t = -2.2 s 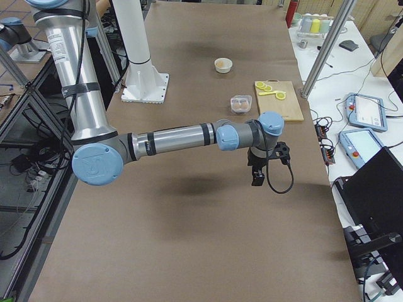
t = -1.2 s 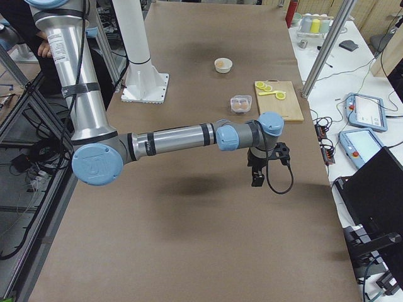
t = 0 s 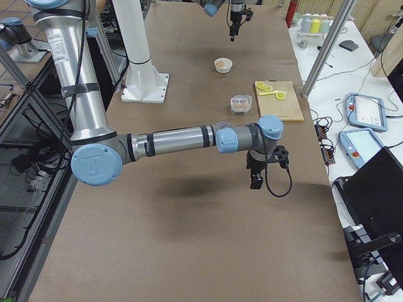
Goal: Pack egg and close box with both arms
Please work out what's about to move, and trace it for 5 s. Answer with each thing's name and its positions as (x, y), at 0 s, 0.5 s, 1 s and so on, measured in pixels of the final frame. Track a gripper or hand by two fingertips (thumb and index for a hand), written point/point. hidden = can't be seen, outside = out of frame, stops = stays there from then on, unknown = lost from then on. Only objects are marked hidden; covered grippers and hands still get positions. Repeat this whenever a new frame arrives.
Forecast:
robot's left gripper: (230, 29)/(226, 35) (220, 41)/(217, 47) (217, 47)/(213, 53) (219, 51)/(216, 57) (219, 52)/(216, 58) (218, 53)/(214, 59) (217, 54)/(214, 60) (217, 55)/(214, 60) stops

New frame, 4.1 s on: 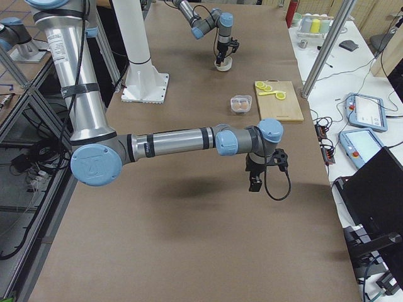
brown egg: (220, 64) (221, 62) (223, 61) (227, 61) (239, 64) (247, 68) (246, 75) (244, 82) (242, 88) (239, 94) (236, 99)
robot's left gripper: (216, 56)/(213, 61) (216, 58)/(213, 62) (217, 56)/(214, 61) (224, 51)/(221, 55) (236, 55)/(235, 58) (244, 63)/(244, 65) (241, 73)/(241, 74) (239, 78)/(241, 79) (239, 81)/(240, 83) stops

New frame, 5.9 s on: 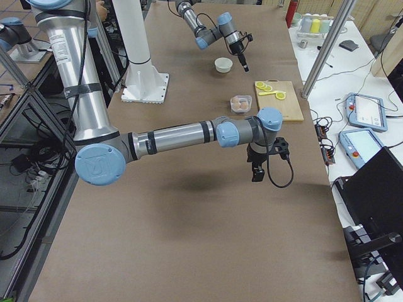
human hand: outside outside outside outside outside (31, 68)/(31, 74) (43, 59)/(42, 66) outside outside outside outside
robot's left gripper: (242, 63)/(243, 65) (247, 41)/(247, 43) (248, 24)/(246, 27) (244, 19)/(242, 22) (240, 15)/(237, 19) (238, 12)/(236, 16) (239, 10)/(236, 14) (236, 6)/(233, 10) (235, 5)/(232, 9) (235, 2)/(232, 6) outside/(231, 2)
robot's right gripper: (249, 163)/(254, 181) (250, 150)/(256, 166) (249, 141)/(255, 157) (242, 124)/(248, 139) (236, 108)/(240, 121) (241, 113)/(245, 121) (249, 115)/(253, 123) (246, 100)/(250, 108) (241, 93)/(245, 101) (251, 102)/(256, 116) (269, 130)/(274, 145)

